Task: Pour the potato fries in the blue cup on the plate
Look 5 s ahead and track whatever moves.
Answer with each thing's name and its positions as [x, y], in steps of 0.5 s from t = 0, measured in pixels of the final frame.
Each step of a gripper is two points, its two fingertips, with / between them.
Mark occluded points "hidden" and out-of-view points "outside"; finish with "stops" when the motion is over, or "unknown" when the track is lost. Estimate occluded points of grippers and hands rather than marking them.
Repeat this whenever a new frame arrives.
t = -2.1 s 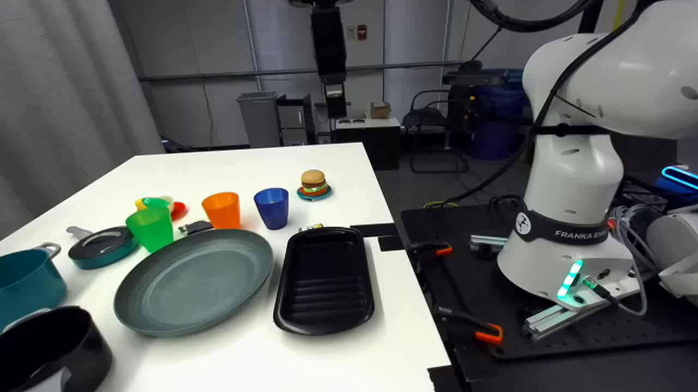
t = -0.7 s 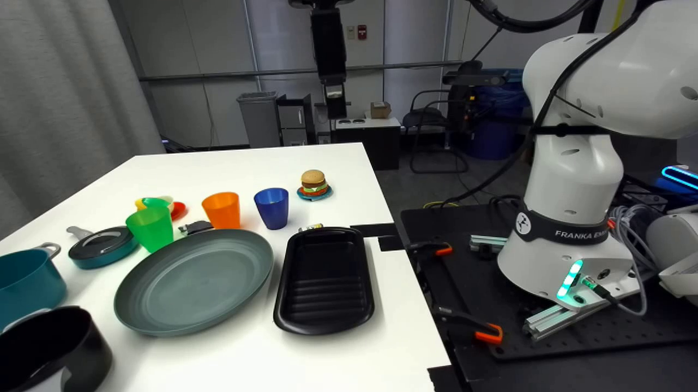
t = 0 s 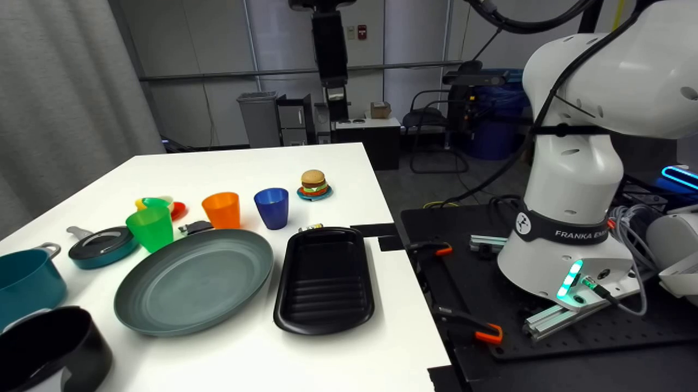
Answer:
gripper: [336, 103]/[339, 119] [336, 103]/[339, 119] [336, 103]/[339, 119] [336, 103]/[339, 119] [333, 102]/[334, 122] [316, 112]/[309, 130] [302, 121]/[289, 139] [288, 125]/[271, 142] [282, 126]/[264, 142] [286, 125]/[268, 143] [289, 124]/[267, 142]

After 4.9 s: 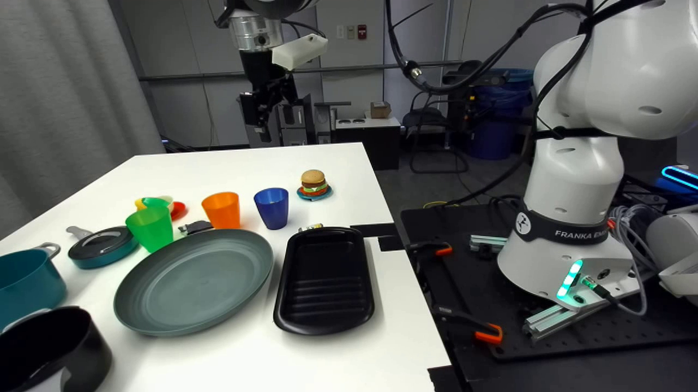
gripper: [289, 123]/[268, 141] [286, 131]/[264, 149] [283, 137]/[261, 155] [282, 145]/[258, 162] [285, 153]/[262, 171] [290, 161]/[268, 180] [292, 165]/[271, 184] [295, 171]/[275, 190] [295, 173]/[275, 193] [290, 180]/[278, 191] [281, 181]/[281, 182]

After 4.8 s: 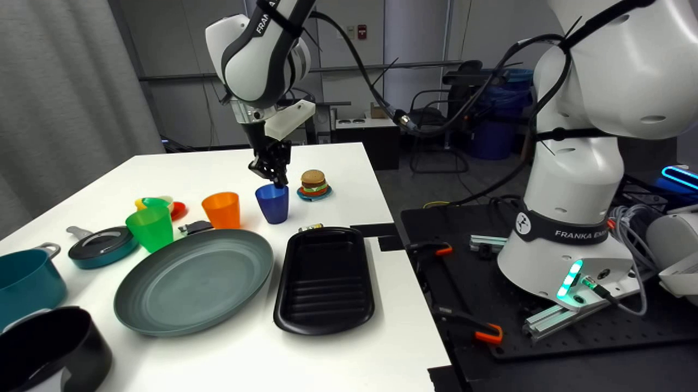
blue cup: [273, 203] [265, 192] [258, 182] [251, 175] [244, 177] [237, 180] [230, 185] [223, 189] [216, 194] [212, 185] hidden
yellow potato fry: hidden hidden hidden [253, 177] [244, 180] [236, 183] [228, 189] [220, 195] [212, 201] [209, 196] hidden
yellow potato fry: hidden hidden hidden hidden hidden [243, 182] [238, 186] [230, 191] [223, 196] [220, 189] hidden
yellow potato fry: hidden hidden hidden hidden hidden [239, 185] [234, 190] [227, 195] [220, 201] [217, 194] hidden
gripper: [284, 182]/[280, 187] [280, 177]/[280, 178] [275, 172]/[275, 173] [257, 151]/[256, 152] [243, 147]/[243, 148] [239, 157]/[238, 158] [231, 162]/[230, 163] [223, 170]/[223, 171] [210, 173]/[211, 174] [203, 162]/[203, 164] [199, 165]/[200, 167]

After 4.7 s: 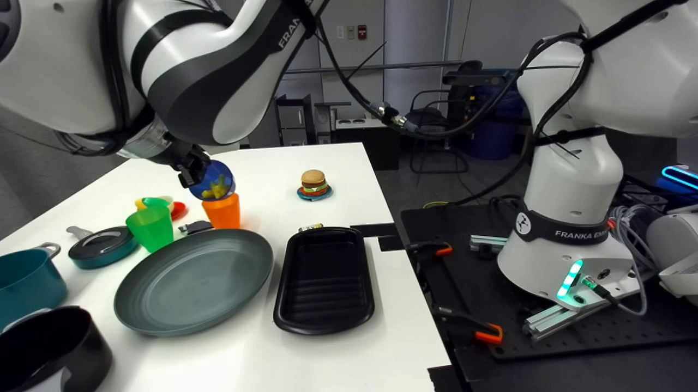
yellow potato fry: [208, 194] hidden hidden hidden hidden hidden [145, 318] [149, 311] [154, 304] stops
yellow potato fry: [219, 186] hidden hidden hidden hidden hidden [219, 306] [216, 307] stops
yellow potato fry: [216, 192] hidden hidden hidden hidden hidden [194, 287] [188, 294] [182, 301] [179, 305] hidden
gripper: [202, 160]/[202, 161] [193, 170]/[194, 172] [159, 165]/[160, 166] [145, 149]/[146, 151] [134, 134]/[135, 136] [124, 123]/[125, 125] [117, 114]/[118, 116] [119, 113]/[120, 115] [128, 122]/[129, 124] [160, 143]/[161, 145] [194, 170]/[194, 172]

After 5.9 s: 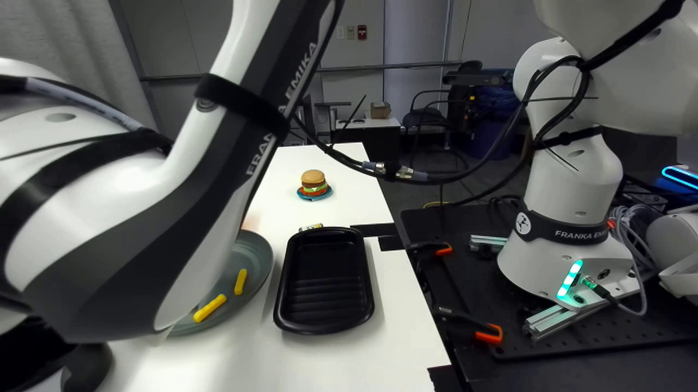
blue cup: hidden hidden [202, 135] [232, 99] [253, 105] [264, 139] [261, 160] [249, 170] [250, 182] [255, 184] [257, 187]
gripper: [201, 217]/[200, 218] [195, 224]/[193, 226] [210, 143]/[208, 144] [243, 75]/[241, 75] [286, 83]/[285, 83] [287, 126]/[285, 127] [267, 142]/[266, 143] [261, 152]/[260, 153] [262, 166]/[261, 167] [266, 169]/[265, 170] [271, 170]/[270, 170]

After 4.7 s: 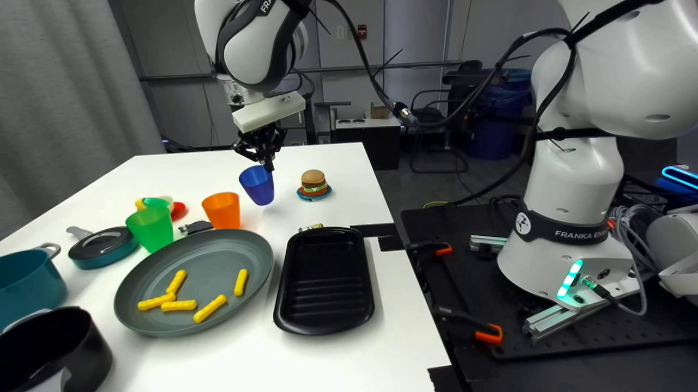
blue cup: [257, 184] [256, 189] [255, 199] stops
gripper: [270, 168]/[269, 169] [270, 173]/[269, 173] [269, 182]/[268, 182] [276, 182]/[263, 188] [280, 173]/[250, 186] [270, 156]/[239, 172] [249, 154]/[215, 174] [240, 165]/[208, 192] [265, 163]/[245, 196] [276, 157]/[262, 192] [277, 158]/[263, 192]

